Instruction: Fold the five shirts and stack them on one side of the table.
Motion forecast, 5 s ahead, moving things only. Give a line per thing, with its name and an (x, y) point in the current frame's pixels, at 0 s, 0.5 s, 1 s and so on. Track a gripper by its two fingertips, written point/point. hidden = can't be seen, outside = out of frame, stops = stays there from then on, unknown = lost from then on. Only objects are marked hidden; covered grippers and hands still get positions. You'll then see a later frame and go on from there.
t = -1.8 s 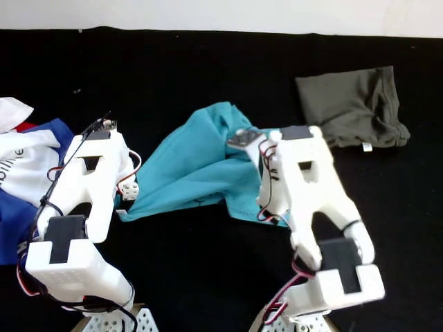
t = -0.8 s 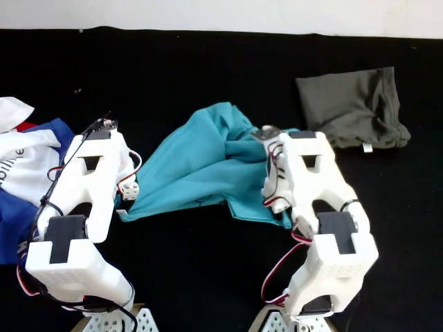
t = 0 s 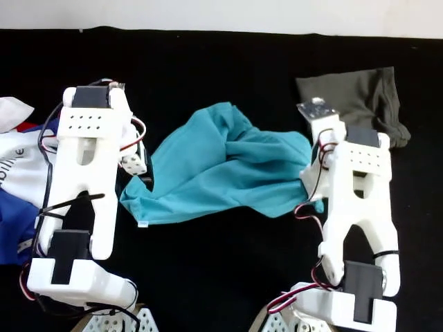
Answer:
teal printed T-shirt: (221, 167) (226, 169) (230, 169) (231, 169) (231, 169) (234, 156) (238, 134) (241, 112) (246, 128) (256, 158) (267, 193)
left gripper: (122, 185)/(151, 191) (129, 203)/(154, 207) (126, 210)/(151, 219) (141, 219)/(158, 224) (155, 227)/(164, 230) (150, 201)/(156, 204) (131, 153)/(138, 156) (112, 105)/(120, 108) (72, 110)/(82, 110) (47, 138)/(61, 136) (42, 185)/(60, 181)
right gripper: (317, 199)/(323, 196) (332, 199)/(338, 196) (341, 193)/(347, 192) (341, 193)/(347, 192) (341, 193)/(347, 192) (351, 165)/(358, 164) (367, 119)/(375, 117) (383, 72)/(392, 70) (417, 76)/(422, 77) (440, 107)/(442, 111) (440, 164)/(442, 169)

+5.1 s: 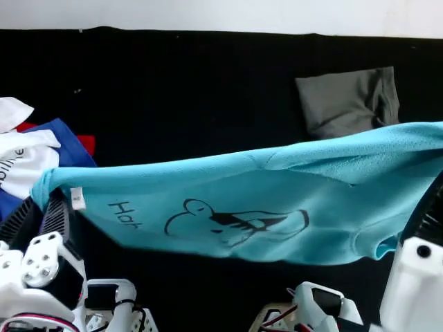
teal printed T-shirt: (267, 199) (218, 176) (209, 145) (208, 166) (208, 178) (209, 185) stops
left gripper: (38, 195)/(57, 191) (87, 129)/(96, 130) (99, 85)/(106, 86) (105, 124)/(111, 126) (105, 161)/(111, 163) (101, 196)/(107, 199) (103, 194)/(109, 196) (106, 181)/(113, 183) (110, 169)/(117, 171) (108, 156)/(115, 158) (104, 144)/(111, 145)
right gripper: (440, 176)/(442, 182) (317, 53)/(327, 50) (299, 36)/(307, 33) (293, 90)/(300, 88) (291, 139)/(298, 136) (292, 183)/(299, 181) (290, 181)/(297, 179) (286, 169)/(293, 166) (282, 156)/(289, 153) (289, 143)/(296, 141) (299, 130)/(305, 128)

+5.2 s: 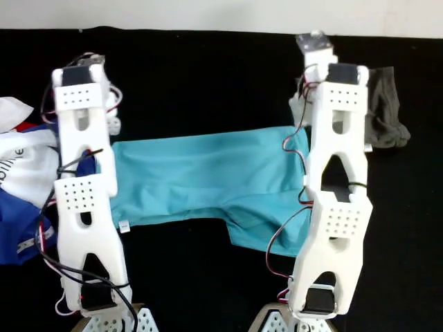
blue and white shirt: (28, 183) (20, 186) (13, 189) (10, 191) stops
red shirt: (48, 144) (41, 151) (34, 159) (31, 162) stops
left gripper: (102, 138)/(109, 140) (60, 164)/(67, 164) (18, 190)/(24, 188) (34, 203)/(39, 202) (88, 208)/(94, 209) (97, 210)/(103, 212) stops
right gripper: (302, 125)/(309, 123) (292, 145)/(299, 142) (281, 164)/(289, 161) (268, 193)/(276, 189) (254, 226)/(261, 222) (250, 233)/(256, 228) (248, 237)/(254, 233) (247, 238)/(253, 234) (246, 231)/(253, 227) (249, 226)/(255, 222) (254, 227)/(261, 223)

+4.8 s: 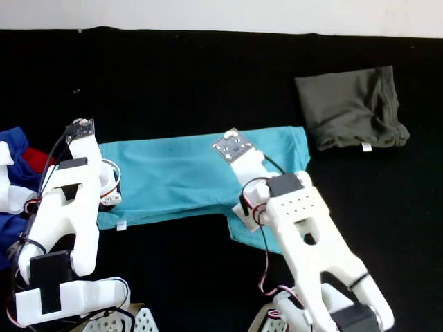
right gripper: (254, 223)/(260, 219) (255, 231)/(261, 227) (254, 236)/(260, 231) (253, 243)/(259, 239) (271, 231)/(277, 228) (288, 211)/(295, 208) (282, 223)/(289, 220) (268, 255)/(274, 250) (262, 249)/(269, 245) (266, 233)/(272, 229) (270, 219)/(276, 215)

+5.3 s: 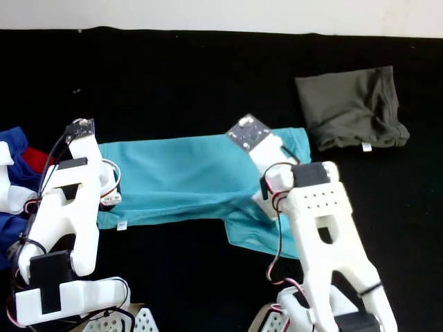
right gripper: (272, 212)/(279, 208) (274, 232)/(281, 228) (277, 252)/(284, 248) (279, 246)/(285, 242) (296, 241)/(302, 239) (291, 239)/(298, 237) (292, 232)/(299, 230) (301, 223)/(308, 221) (308, 225)/(315, 223) (307, 236)/(315, 234) (296, 249)/(307, 243)

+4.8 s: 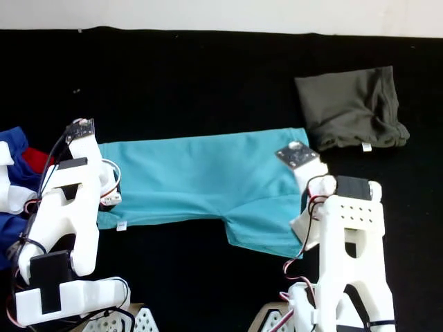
teal printed T-shirt: (208, 185) (208, 185) (208, 185) (208, 187) (205, 183) (201, 179) (197, 175) stops
right gripper: (306, 243)/(314, 241) (282, 258)/(297, 247) (269, 261)/(293, 242) (269, 255)/(289, 240) (271, 221)/(287, 211) (273, 188)/(284, 181) (276, 155)/(282, 152) (265, 173)/(280, 167) (255, 154)/(270, 147) (262, 165)/(270, 160) (278, 183)/(285, 180)

